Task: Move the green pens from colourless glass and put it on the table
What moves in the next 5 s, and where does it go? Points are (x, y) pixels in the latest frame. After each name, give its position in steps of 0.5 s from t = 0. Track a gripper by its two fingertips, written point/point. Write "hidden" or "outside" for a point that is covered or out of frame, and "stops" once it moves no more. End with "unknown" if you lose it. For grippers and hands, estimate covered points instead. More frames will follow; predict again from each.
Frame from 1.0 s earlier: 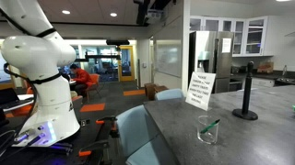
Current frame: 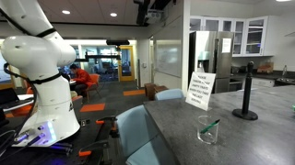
gripper: (141, 5)/(141, 24) (155, 28)/(156, 37) (183, 60)/(188, 61) (192, 88)/(200, 85) (197, 99)/(204, 96) (197, 99)/(205, 96) (204, 107)/(216, 102) (202, 112)/(212, 109) (200, 118)/(209, 115) (204, 122)/(211, 120) (207, 124)/(213, 123)

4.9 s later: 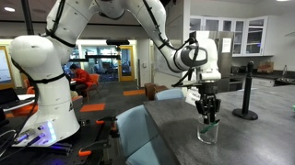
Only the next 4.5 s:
green pen: (210, 127) (210, 127) (212, 124) (216, 116) (217, 104) (201, 104) (196, 115) (196, 117) (202, 124) (202, 124)
gripper: (207, 124)/(213, 122) (209, 126)/(213, 125) (210, 128)/(212, 128) (215, 122)/(217, 121) (221, 103)/(222, 103) (200, 105)/(202, 105) (196, 117)/(196, 117) (197, 117)/(197, 116) (211, 111)/(210, 106) (215, 101)/(212, 95)

